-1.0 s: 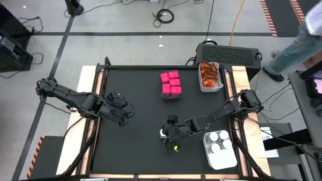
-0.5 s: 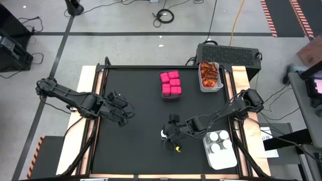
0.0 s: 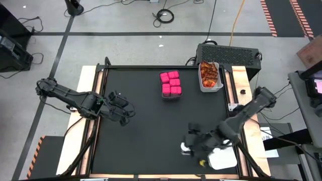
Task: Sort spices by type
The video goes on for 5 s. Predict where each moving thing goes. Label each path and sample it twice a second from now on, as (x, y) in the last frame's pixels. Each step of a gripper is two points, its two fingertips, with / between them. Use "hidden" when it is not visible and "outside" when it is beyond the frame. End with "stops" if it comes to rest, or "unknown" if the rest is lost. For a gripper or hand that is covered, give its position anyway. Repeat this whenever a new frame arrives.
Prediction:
white spice bottle: (186, 147) (208, 155) (221, 158) (218, 157) stops
left gripper: (125, 115)/(129, 104) (129, 113)/(132, 102) (131, 112)/(134, 101) (131, 113)/(134, 103) (131, 113)/(134, 103) (135, 112)/(137, 102) (140, 112)/(140, 101) (133, 108)/(132, 97) (116, 100)/(115, 89) (111, 97)/(111, 88) (117, 98)/(117, 91)
right gripper: (183, 142)/(183, 152) (207, 150)/(207, 160) (221, 153)/(220, 164) (220, 152)/(218, 163) (220, 151)/(217, 163) (205, 145)/(203, 157) (190, 139)/(189, 150) (174, 126)/(175, 134) (185, 106)/(185, 108) (193, 99)/(193, 100) (195, 100)/(195, 101)

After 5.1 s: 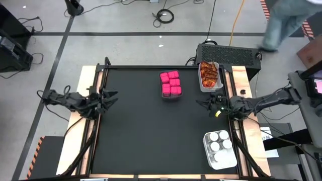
left gripper: (118, 99)/(118, 92) (124, 104)/(124, 98) (126, 106)/(126, 99) stops
right gripper: (196, 101)/(196, 102) (195, 105)/(195, 106) (195, 107)/(195, 108) stops

